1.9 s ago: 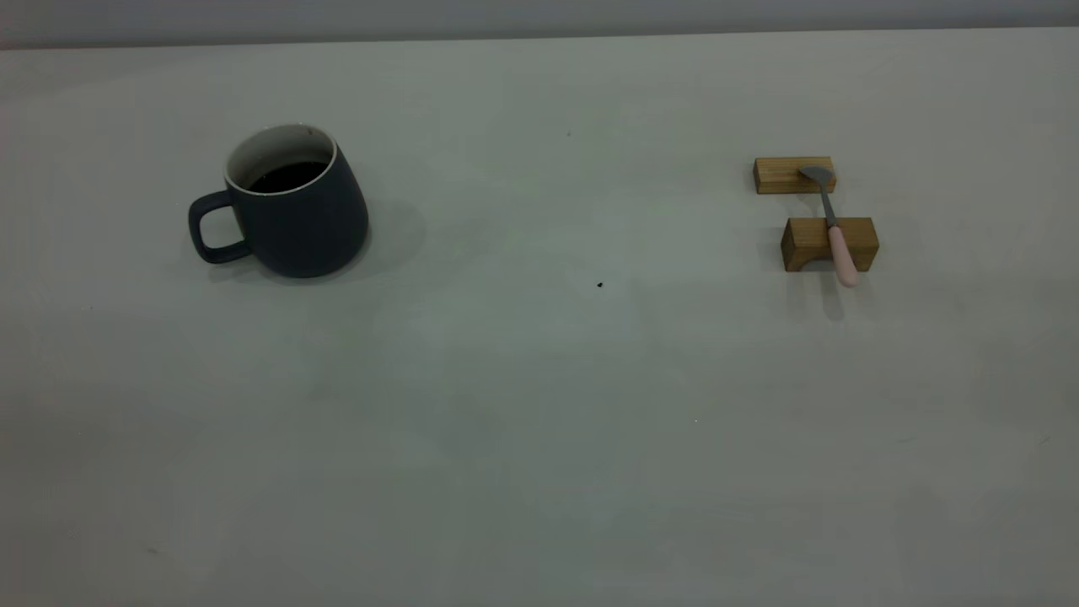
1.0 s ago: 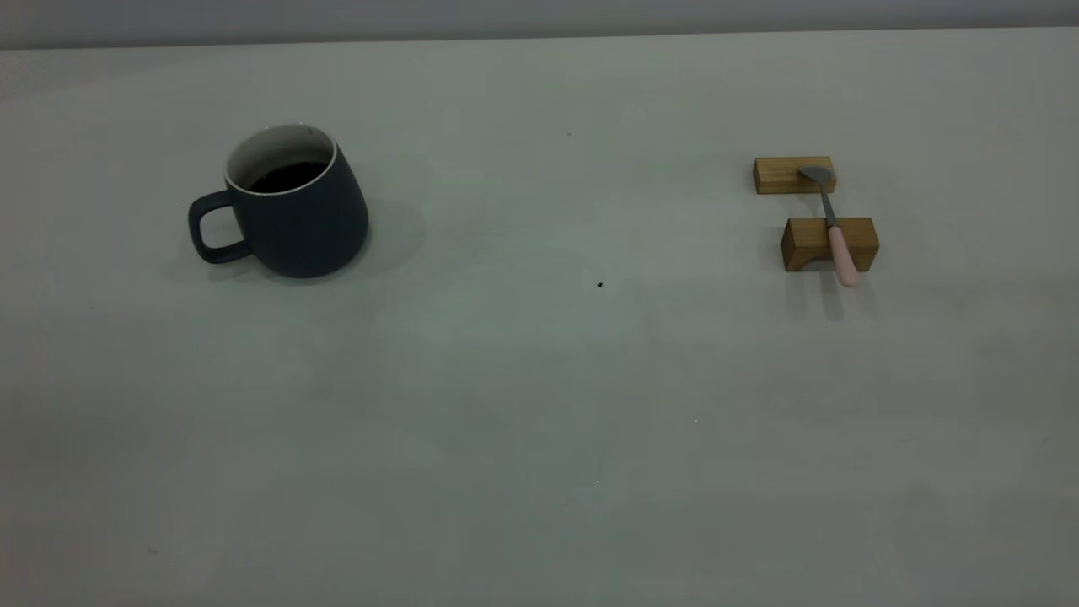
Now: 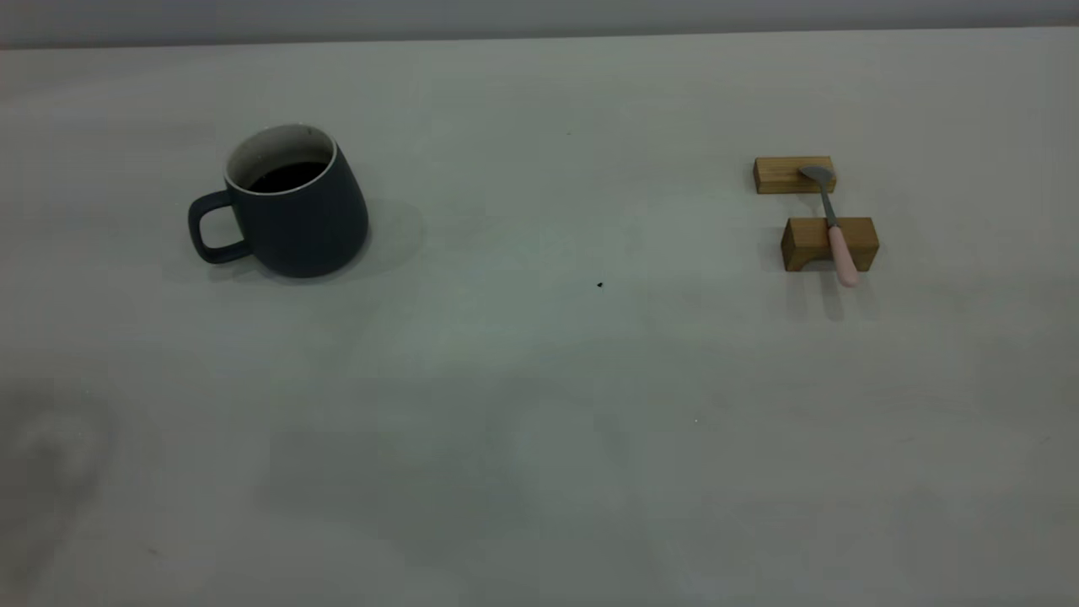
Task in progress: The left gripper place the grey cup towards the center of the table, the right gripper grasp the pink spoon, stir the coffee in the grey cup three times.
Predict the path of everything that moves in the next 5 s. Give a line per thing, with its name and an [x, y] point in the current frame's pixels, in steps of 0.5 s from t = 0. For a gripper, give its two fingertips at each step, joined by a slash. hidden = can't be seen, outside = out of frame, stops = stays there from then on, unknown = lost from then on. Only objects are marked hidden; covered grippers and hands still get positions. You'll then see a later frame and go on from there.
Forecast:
dark grey cup with coffee: [287, 201] [287, 201] [287, 201] [322, 199] [446, 199] [548, 199] stops
robot's left gripper: outside [8, 76]/[68, 92] [164, 141]/[175, 168] [243, 165]/[243, 195] [376, 169]/[379, 206] [464, 166]/[473, 207] outside outside outside outside outside

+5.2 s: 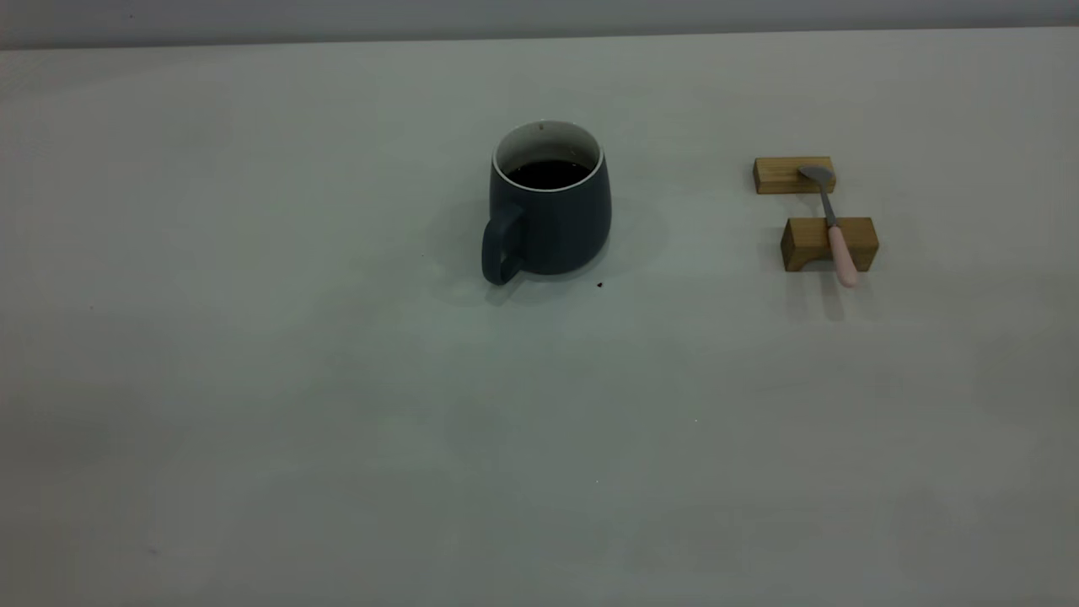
pink-handled spoon: [833, 226] [833, 226] [833, 226] [833, 226] [833, 226] [834, 225] [853, 192] [669, 96] hidden [556, 24] [542, 107]
robot's right gripper: outside outside [952, 123]/[1041, 115] [807, 193]/[883, 192] [814, 251]/[886, 246] [808, 284]/[878, 281] [842, 277]/[857, 276] [664, 141]/[679, 150] outside outside [498, 51]/[496, 62]

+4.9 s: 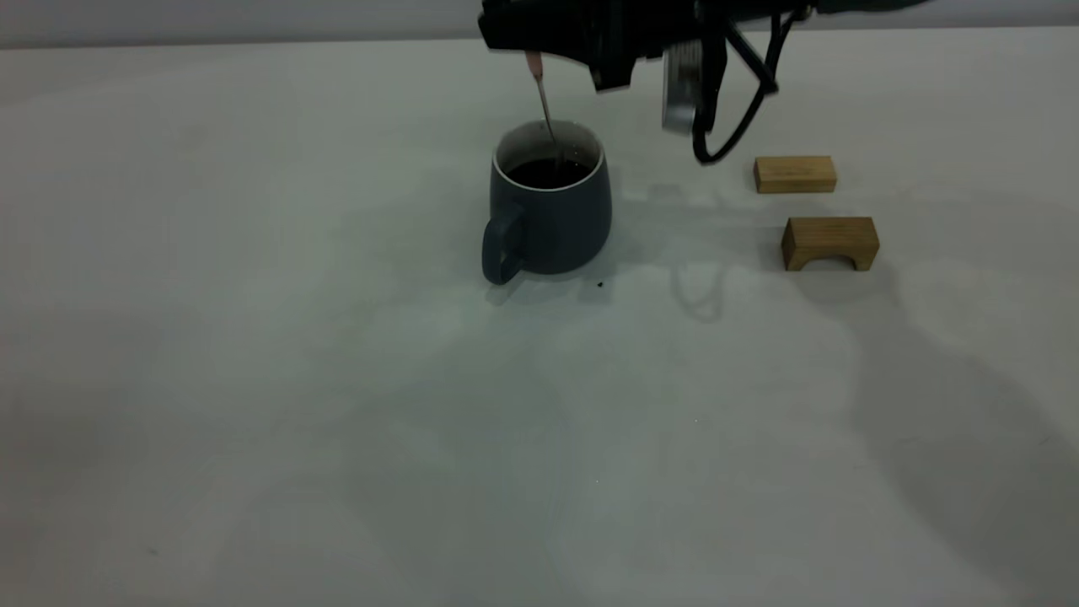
pink-handled spoon: [543, 98] [543, 119] [547, 118] [518, 114] [537, 127] [515, 125] [530, 107] [549, 134] [559, 174] [562, 185] [563, 184]
robot's right gripper: [494, 21]/[492, 32] [467, 46]/[465, 57] [502, 59]/[501, 70] [466, 57]/[465, 68] [499, 68]/[498, 81] [476, 81]/[475, 94] [491, 61]/[489, 73] [493, 31]/[492, 83] [489, 27]/[515, 103] [576, 40]/[619, 52] outside

